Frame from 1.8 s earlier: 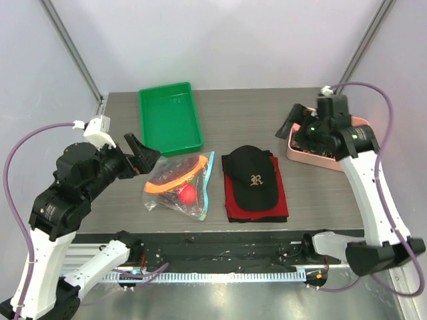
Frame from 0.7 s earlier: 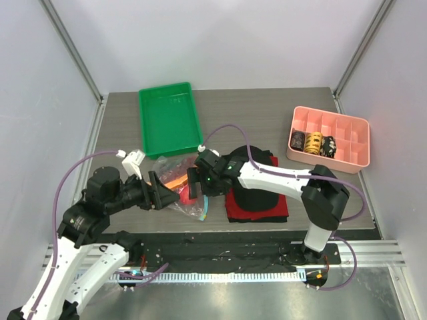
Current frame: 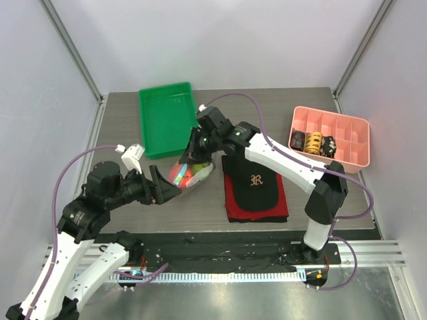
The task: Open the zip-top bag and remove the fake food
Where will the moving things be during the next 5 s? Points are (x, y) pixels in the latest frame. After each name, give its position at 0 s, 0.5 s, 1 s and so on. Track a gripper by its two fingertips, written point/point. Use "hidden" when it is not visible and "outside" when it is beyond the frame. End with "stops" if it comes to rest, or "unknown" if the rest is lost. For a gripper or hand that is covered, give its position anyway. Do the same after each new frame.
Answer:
clear zip-top bag: (191, 173) (195, 178) (192, 180) (190, 196) (209, 207) (208, 208) (207, 209) (208, 209) (218, 202) (226, 195) (214, 193)
orange and maroon fake food slice: (190, 171) (196, 171) (193, 172) (188, 185) (203, 200) (202, 201) (202, 202) (200, 204) (208, 197) (216, 189) (207, 189)
red fake apple: (179, 175) (182, 185) (179, 187) (187, 202) (205, 215) (204, 216) (204, 218) (209, 215) (223, 211) (234, 209) (226, 206)
green fake fruit: (199, 169) (201, 179) (197, 179) (203, 190) hidden hidden hidden (212, 192) (223, 193) (233, 194) (222, 192)
purple fake grapes: hidden hidden hidden hidden hidden hidden hidden hidden hidden (248, 198) (235, 195)
robot's left gripper: (166, 188)/(181, 189) (166, 187)/(178, 187) (161, 191)/(173, 191) (142, 164)/(158, 151) (186, 167)/(199, 153) (209, 174)/(222, 164) (220, 172)/(221, 172) (180, 159)/(180, 159) (176, 170)/(184, 162) (218, 170)/(235, 166) (199, 171)/(216, 167)
robot's right gripper: (181, 163)/(181, 164) (184, 169)/(184, 169) (180, 171)/(180, 171) (195, 191)/(195, 191) (208, 196)/(208, 195) (207, 197)/(207, 196) (205, 199)/(207, 197) (196, 190)/(201, 183) (212, 174)/(229, 168) (252, 188)/(272, 191) (237, 196)/(239, 196)

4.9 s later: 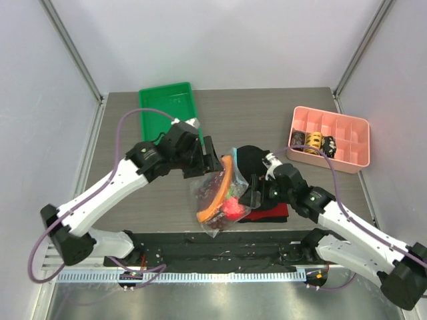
clear zip-top bag: (222, 195) (183, 188) (178, 194) (191, 210) (180, 207) (163, 209) (161, 211) (165, 214) (169, 223) (171, 221) (174, 213)
orange and maroon fake food slice: (215, 189) (174, 189) (169, 201) (180, 218) (169, 217) (158, 221) (158, 222) (165, 225) (170, 235) (172, 233) (175, 224)
red fake apple: (233, 208) (199, 197) (193, 199) (205, 211) (196, 206) (181, 198) (180, 195) (183, 197) (184, 203) (187, 203) (192, 197)
green fake fruit: (230, 194) (186, 185) (175, 192) (185, 206) (175, 205) (163, 207) (162, 207) (165, 211) (168, 219) (171, 217) (175, 210)
purple fake grapes: (242, 193) (205, 200) (204, 209) (219, 219) (209, 212) (188, 204) (187, 201) (194, 201) (197, 206) (199, 206) (204, 202)
robot's left gripper: (204, 173)/(222, 168) (153, 167)/(166, 164) (152, 174)/(168, 181) (169, 183)/(182, 198) (186, 192)/(187, 193) (170, 192)/(170, 192) (173, 193)/(173, 193) (171, 190)/(171, 190) (161, 184)/(173, 186) (171, 184)/(184, 185) (172, 181)/(184, 180)
robot's right gripper: (239, 201)/(253, 201) (183, 170)/(184, 169) (183, 191)/(184, 190) (191, 199)/(192, 198) (191, 206)/(191, 205) (199, 186)/(209, 179) (186, 176)/(191, 170) (181, 187)/(181, 187) (179, 185)/(179, 185) (179, 185)/(179, 185) (186, 173)/(186, 173)

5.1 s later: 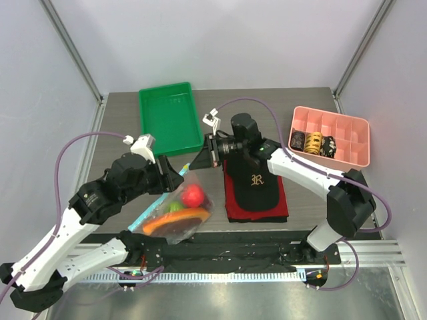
clear zip-top bag: (175, 211) (180, 204) (181, 203) (181, 203) (180, 207) (179, 207) (178, 206) (179, 201) (188, 191) (183, 184) (177, 188)
orange and maroon fake food slice: (175, 222) (182, 217) (183, 216) (182, 216) (181, 219) (181, 218) (179, 218) (180, 214) (189, 204) (183, 198) (177, 200)
red fake apple: (193, 196) (197, 191) (198, 190) (198, 189) (194, 191) (195, 191) (194, 193) (195, 190) (197, 179) (197, 176) (194, 180)
green fake fruit: (175, 209) (181, 203) (182, 202) (182, 202) (178, 203) (180, 203) (178, 204) (179, 201) (183, 194) (180, 186) (178, 187)
purple fake grapes: (206, 201) (210, 196) (211, 195) (211, 195) (208, 195) (209, 195) (208, 197) (209, 195) (208, 188) stops
robot's left gripper: (169, 179)/(182, 178) (174, 161)/(184, 158) (190, 164)/(194, 163) (190, 165)/(190, 165) (180, 172)/(180, 172) (181, 174)/(181, 174) (185, 170)/(186, 170) (182, 174)/(183, 174) (163, 198)/(163, 198) (153, 209)/(167, 204) (165, 157)/(174, 158)
robot's right gripper: (190, 168)/(190, 168) (193, 164)/(193, 164) (193, 165)/(193, 165) (193, 165)/(193, 165) (196, 148)/(196, 148) (190, 163)/(195, 160) (184, 181)/(186, 178) (186, 176)/(186, 176) (198, 154)/(198, 154) (194, 152)/(194, 152) (190, 160)/(190, 160)

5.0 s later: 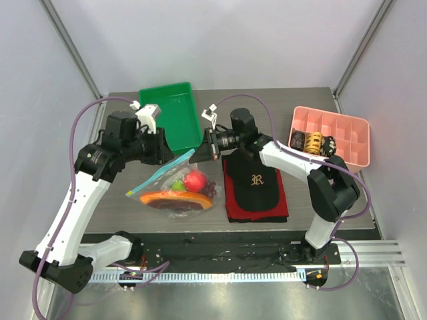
clear zip-top bag: (177, 189) (177, 189) (177, 190) (179, 190) (180, 189) (180, 189) (181, 190) (180, 192) (177, 190) (169, 183) (168, 172)
orange and maroon fake food slice: (176, 201) (177, 201) (177, 202) (183, 198) (189, 194) (189, 194) (187, 195) (185, 195) (182, 190) (176, 183) (176, 174)
red fake apple: (194, 181) (195, 182) (195, 183) (178, 184) (161, 186) (161, 183) (165, 182) (165, 180) (166, 175) (161, 170) (162, 161)
green fake fruit: (178, 187) (179, 188) (179, 189) (175, 193) (171, 198) (171, 198) (171, 199) (167, 198) (167, 198) (162, 194) (165, 185)
dark round fake fruit: hidden hidden hidden hidden (179, 211) (179, 212) (178, 213) (172, 213) (174, 212) (173, 204) (179, 193)
robot's left gripper: (166, 154)/(173, 155) (173, 160)/(178, 162) (173, 163)/(181, 166) (173, 166)/(173, 166) (168, 177)/(168, 177) (168, 171)/(168, 171) (169, 172)/(169, 172) (172, 173)/(172, 173) (171, 181)/(171, 181) stops
robot's right gripper: (190, 161)/(190, 161) (191, 164)/(191, 164) (191, 165)/(191, 165) (184, 157)/(189, 156) (184, 173)/(200, 173) (184, 183)/(187, 182) (188, 198)/(199, 194) (190, 202)/(195, 201) (185, 192)/(185, 192) (179, 180)/(180, 180) (177, 169)/(178, 169)

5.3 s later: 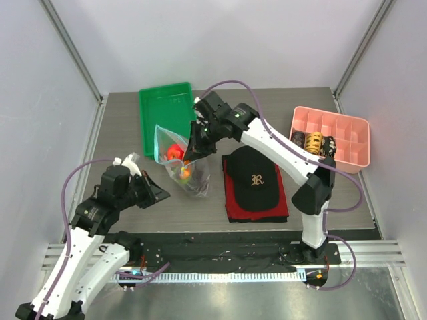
clear zip-top bag: (181, 161) (171, 177) (170, 177) (172, 176) (177, 175) (186, 186) (189, 190) (188, 189) (183, 185) (181, 178) (177, 173)
orange and maroon fake food slice: (186, 165) (180, 179) (178, 179) (179, 180) (185, 181) (190, 184) (196, 188) (194, 187) (187, 181) (183, 176) (174, 167)
red fake apple: (175, 153) (161, 169) (162, 169) (164, 167) (171, 165) (181, 170) (188, 173) (185, 171) (176, 166) stops
green fake fruit: (180, 173) (169, 191) (167, 188) (168, 187) (173, 189) (180, 196) (182, 198) (179, 197) (173, 191) hidden hidden
dark round fake fruit: (194, 185) (185, 200) (184, 197) (184, 197) (185, 199) (184, 211) (181, 213) (175, 209) (168, 203) (169, 199) (171, 200)
robot's left gripper: (169, 193)/(169, 193) (164, 187)/(176, 175) (157, 198)/(168, 174) (158, 180)/(160, 177) (176, 176)/(176, 176) (181, 175)/(181, 175) (185, 174)/(185, 174) (189, 176)/(189, 176) (185, 188)/(185, 188) (175, 196)/(175, 196) (169, 169)/(169, 169)
robot's right gripper: (186, 161)/(186, 161) (181, 177)/(182, 177) (178, 176)/(178, 176) (177, 176)/(178, 176) (177, 180)/(190, 179) (181, 184)/(195, 184) (185, 188)/(204, 191) (191, 194)/(205, 200) (190, 180)/(190, 180) (198, 177)/(199, 177) (180, 168)/(180, 168)

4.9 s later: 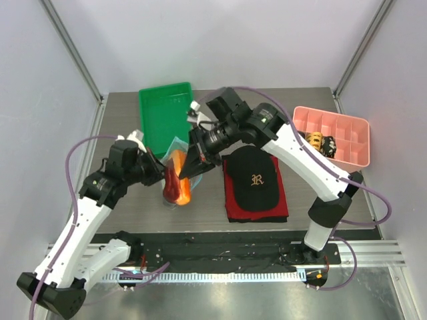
clear zip-top bag: (179, 173) (166, 177) (160, 185) (164, 187) (164, 188) (169, 189) (176, 190) (172, 190) (168, 191) (169, 192) (171, 194)
orange and maroon fake food slice: (176, 177) (165, 112) (170, 125) (182, 120) stops
red fake apple: (175, 165) (169, 168) (157, 181) (160, 181) (162, 182) (169, 181) (178, 179) (174, 178) (171, 180) (171, 172) (171, 157)
green fake fruit: hidden (166, 189) (158, 200) (164, 200) (165, 201) (172, 199) (182, 196) (178, 196) (174, 196) (174, 198) (174, 202)
purple fake grapes: hidden (157, 177) (144, 195) (145, 198) (145, 196) (152, 195) (161, 194) (159, 200) (157, 204) stops
dark round fake fruit: (171, 199) (166, 204) (152, 216) (155, 215) (156, 214) (163, 212) (175, 210) (174, 212) (171, 212) (168, 213) (165, 216)
robot's left gripper: (171, 172)/(171, 172) (151, 177)/(151, 177) (153, 176)/(153, 176) (165, 175)/(165, 175) (171, 173)/(171, 173) (172, 172)/(172, 172) (179, 167)/(179, 167) (170, 183)/(170, 183) (169, 187)/(169, 187) (162, 189)/(162, 189) (158, 188)/(158, 188)
robot's right gripper: (183, 176)/(183, 176) (168, 108)/(168, 108) (178, 131)/(178, 131) (182, 129)/(201, 132) (180, 156)/(187, 154) (173, 183)/(180, 181) (174, 181)/(191, 178) (161, 185)/(181, 179) (153, 190)/(171, 184) (165, 187)/(179, 181) (170, 171)/(186, 163)

